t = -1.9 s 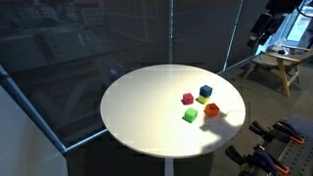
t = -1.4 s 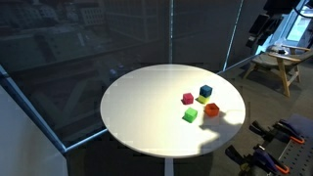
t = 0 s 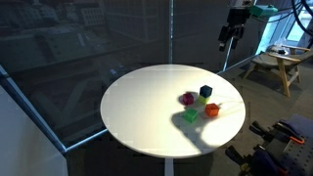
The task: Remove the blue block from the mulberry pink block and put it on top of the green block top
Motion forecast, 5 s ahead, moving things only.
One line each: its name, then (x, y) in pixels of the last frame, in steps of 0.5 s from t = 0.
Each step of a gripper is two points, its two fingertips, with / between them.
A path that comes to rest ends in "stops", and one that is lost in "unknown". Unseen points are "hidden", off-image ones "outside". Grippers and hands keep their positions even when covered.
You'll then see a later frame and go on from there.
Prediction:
gripper: (233, 49)/(222, 52) (223, 54)/(212, 56) (218, 59)/(207, 61) (217, 65)/(206, 68) (217, 69)/(206, 72) (216, 69)/(206, 72) (216, 75)/(205, 79) (216, 78)/(205, 82) (215, 81)/(205, 85) (213, 82)/(204, 87) (212, 83)/(202, 87)

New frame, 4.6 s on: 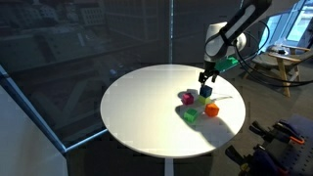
blue block: (206, 91) (206, 91) (206, 91) (206, 91) (207, 90) (207, 86) (205, 82) (201, 82) (200, 88) (200, 93) (200, 98)
gripper: (213, 82)/(203, 87) (212, 83)/(202, 88) (212, 85)/(202, 90) (211, 87)/(202, 92) (210, 89)/(204, 92) (210, 86)/(205, 88) (207, 79)/(202, 82) (202, 80)/(198, 83) (200, 86)/(197, 90) (201, 91)/(198, 95) (201, 95)/(199, 100)

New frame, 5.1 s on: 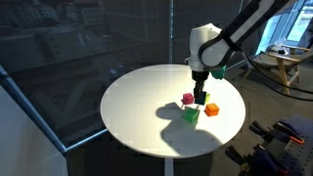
blue block: (200, 98) (197, 101) (194, 104) (192, 105) stops
gripper: (201, 96)/(199, 101) (198, 99)/(196, 104) (194, 101)/(192, 106) (193, 101)/(190, 107) (194, 97)/(190, 107) (196, 90)/(192, 99) (202, 84)/(194, 91) (210, 77)/(199, 82) (216, 71)/(203, 75) (224, 72)/(211, 76) (232, 74)/(219, 79)

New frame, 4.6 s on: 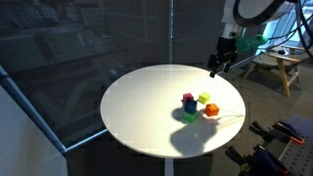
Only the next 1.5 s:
gripper: (226, 73)/(213, 77) (233, 74)/(220, 78) (236, 69)/(223, 73) (236, 70)/(223, 74)

